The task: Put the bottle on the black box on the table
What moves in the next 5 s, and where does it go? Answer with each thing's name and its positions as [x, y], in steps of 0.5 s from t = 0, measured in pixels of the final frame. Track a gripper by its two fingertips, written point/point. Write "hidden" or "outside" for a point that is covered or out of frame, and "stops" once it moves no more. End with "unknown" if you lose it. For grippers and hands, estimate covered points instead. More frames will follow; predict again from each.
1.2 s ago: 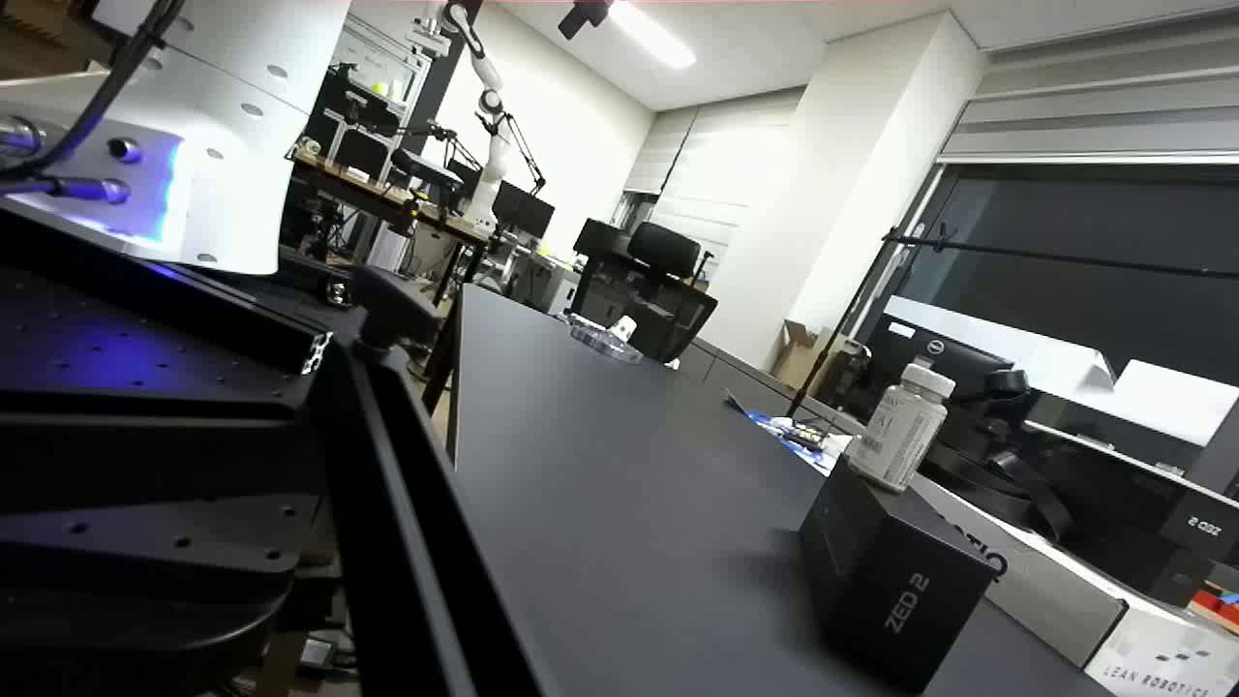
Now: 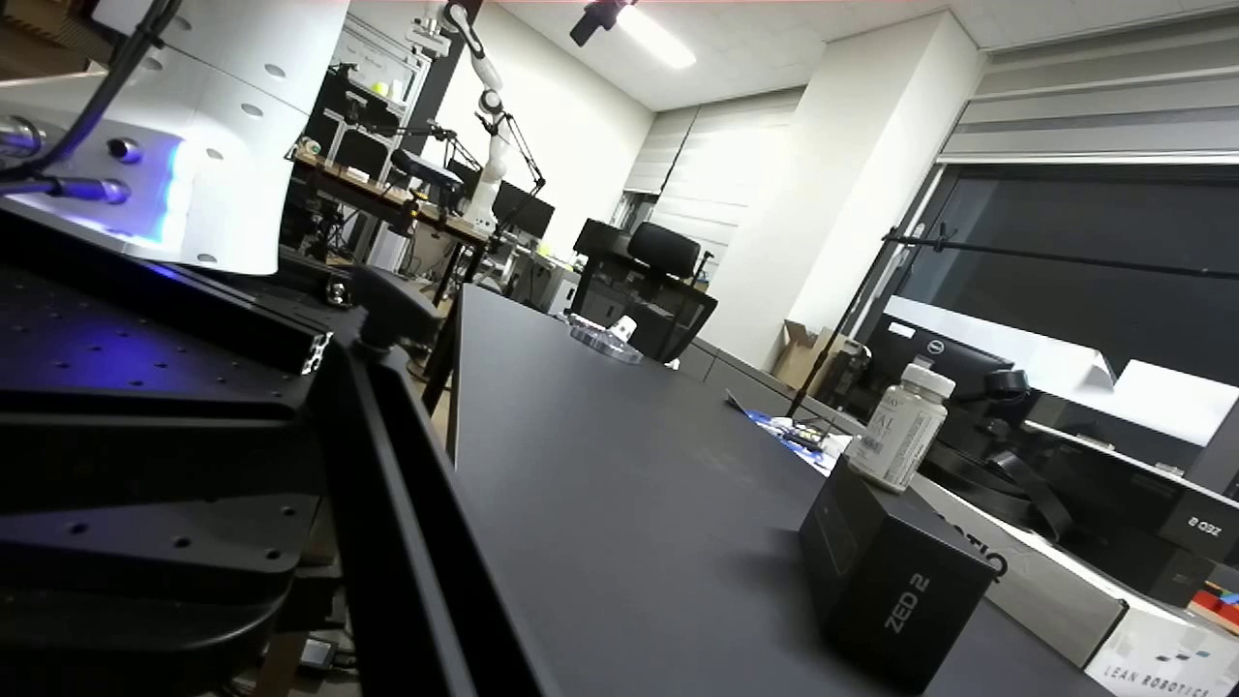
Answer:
small white bottle: [900, 428] [900, 428] [900, 428] [900, 428] [900, 428] [900, 428] [900, 428] [900, 428] [894, 423] [887, 419] [877, 388]
gripper: [605, 27]/[580, 43] outside/[703, 36] outside/[793, 17] outside/[792, 23] [874, 103]/[836, 147] [948, 210]/[910, 243] [972, 305]/[952, 322] [969, 358]/[959, 366] [950, 384]/[944, 389] [921, 407]/[917, 410] [880, 383]/[876, 388]

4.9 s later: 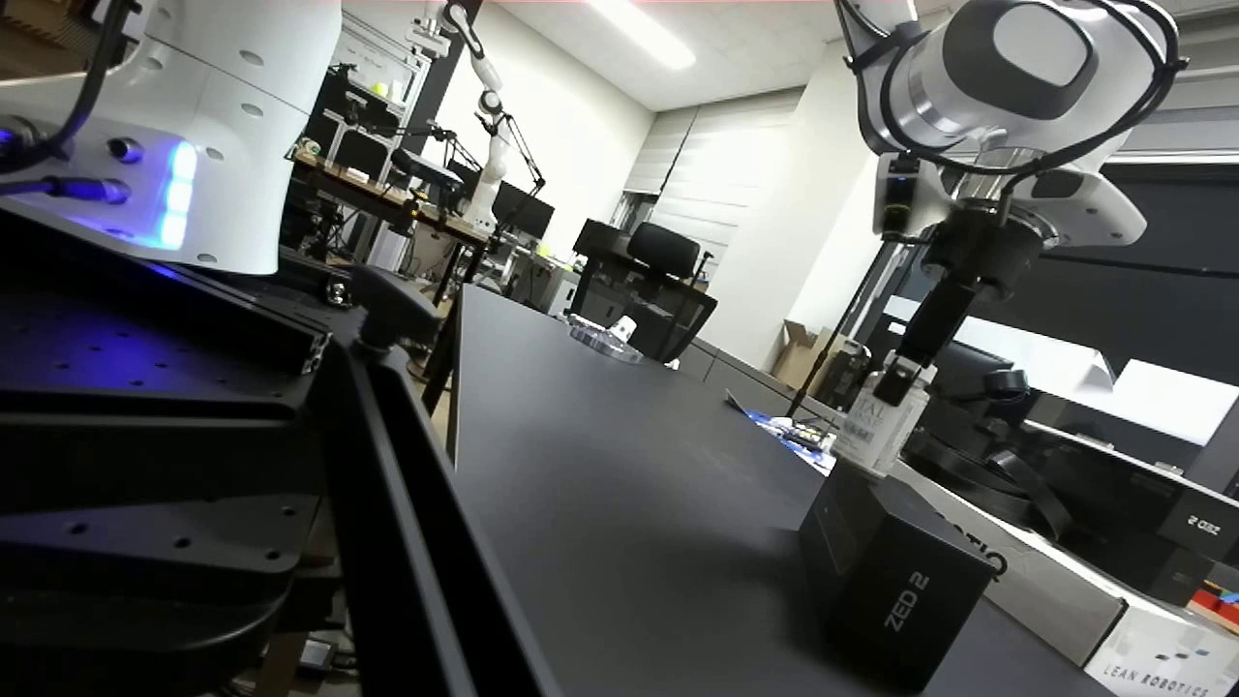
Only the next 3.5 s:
small white bottle: [883, 416] [851, 315] [699, 275] [617, 277] [599, 293] [596, 314] [596, 337] [596, 360]
gripper: [888, 404]/[886, 407] [863, 296]/[855, 306] [711, 260]/[706, 269] [623, 268]/[623, 272] [597, 261]/[598, 267] [602, 300]/[604, 301] [598, 352]/[601, 348] [598, 354]/[603, 347]

